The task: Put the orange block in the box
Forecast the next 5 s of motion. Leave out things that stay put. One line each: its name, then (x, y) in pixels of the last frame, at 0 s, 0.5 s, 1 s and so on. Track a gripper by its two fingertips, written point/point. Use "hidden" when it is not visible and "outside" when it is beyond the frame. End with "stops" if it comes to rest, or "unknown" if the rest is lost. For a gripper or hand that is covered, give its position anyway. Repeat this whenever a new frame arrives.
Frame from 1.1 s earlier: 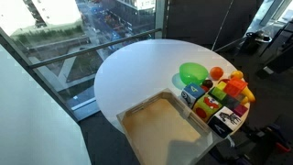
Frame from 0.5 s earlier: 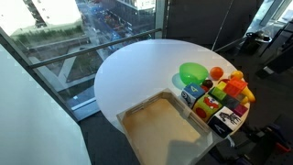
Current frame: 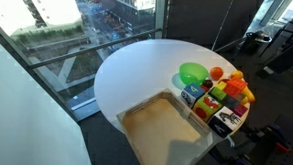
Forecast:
gripper: (279, 62)/(259, 76) (291, 65)/(272, 77) outside/(284, 82) (287, 66)/(276, 75) (268, 74)/(255, 82) (261, 78)/(248, 86) (261, 79)/(248, 87) (251, 76)/(238, 85) (246, 80)/(233, 88) (245, 81)/(233, 90) (238, 85)/(231, 90)

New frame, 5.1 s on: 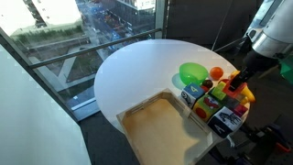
orange block: (235, 88) (230, 89) (226, 91) (208, 102) (190, 113) (174, 124) (168, 129) stops
gripper: (238, 85)/(231, 90) (239, 84)/(232, 90) (231, 87)/(224, 94) (215, 90)/(207, 97) (199, 94)/(190, 100) (197, 94)/(179, 103) (202, 97)/(185, 106) (226, 90)/(210, 101) (259, 77)/(241, 88) (286, 58)/(266, 68) outside/(277, 61)

